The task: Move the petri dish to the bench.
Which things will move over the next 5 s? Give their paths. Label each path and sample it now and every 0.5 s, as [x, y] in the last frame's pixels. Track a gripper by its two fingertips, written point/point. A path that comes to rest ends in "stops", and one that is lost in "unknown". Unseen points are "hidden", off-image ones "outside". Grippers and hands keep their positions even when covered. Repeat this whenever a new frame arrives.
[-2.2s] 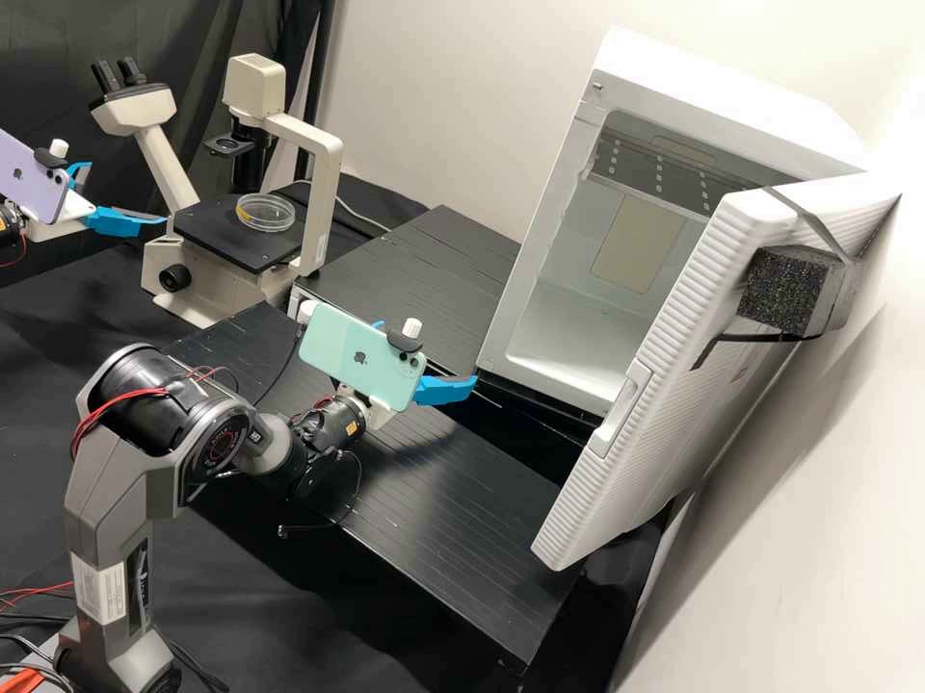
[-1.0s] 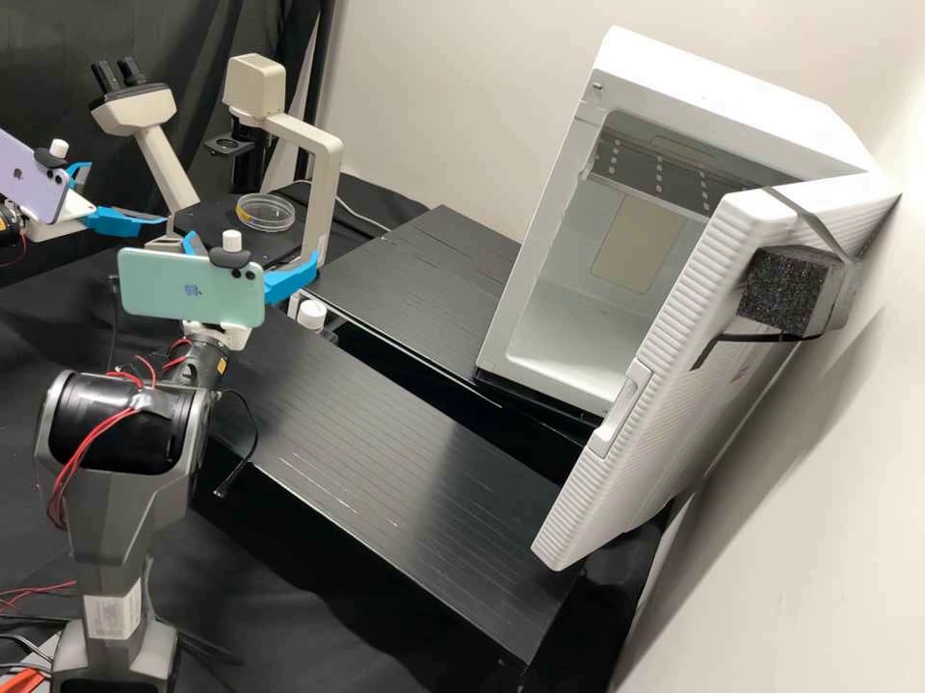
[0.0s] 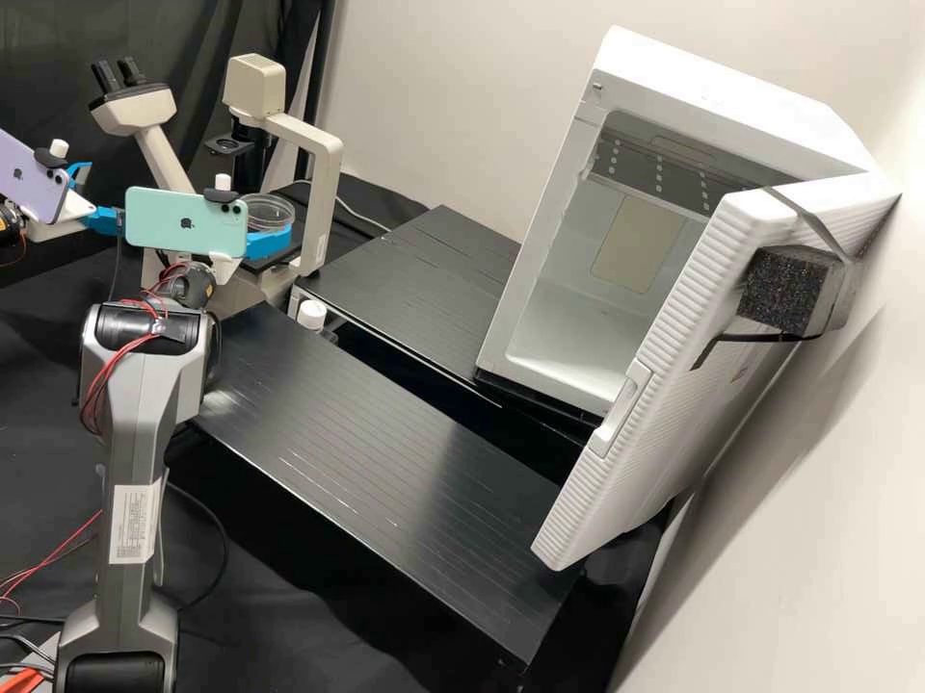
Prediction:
robot's right gripper: [294, 231]/[175, 208] [300, 226]/[187, 202] [289, 234]/[179, 205] [297, 241]/[191, 211] [305, 251]/[204, 217] [293, 252]/[220, 226] [290, 251]/[216, 226] [288, 251]/[213, 226] [288, 251]/[213, 226] [288, 255]/[213, 228] [285, 264]/[208, 236]

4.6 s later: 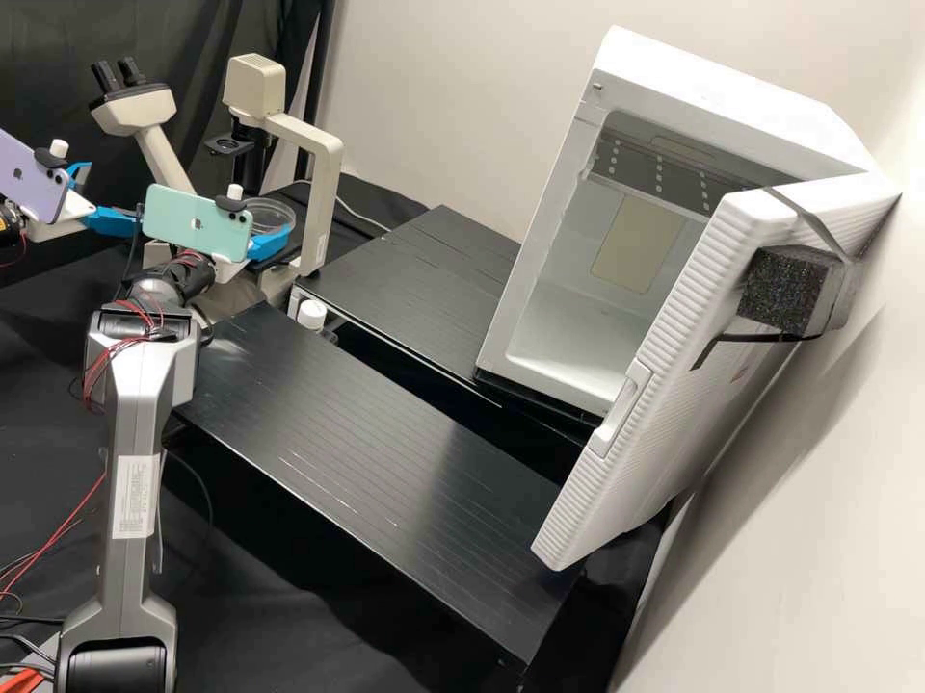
clear petri dish: [266, 218] [261, 223] [256, 228] [256, 227] [256, 227] [256, 227] [257, 228] [259, 231] [280, 277] [312, 331] [350, 396]
robot's right gripper: [290, 258]/[215, 231] [293, 272]/[188, 235] [293, 270]/[187, 235] [294, 261]/[189, 229] [289, 255]/[213, 232] [288, 256]/[211, 233] [290, 258]/[213, 235] [291, 260]/[214, 236] [295, 269]/[211, 241] [332, 332]/[245, 293] [393, 438]/[312, 386]

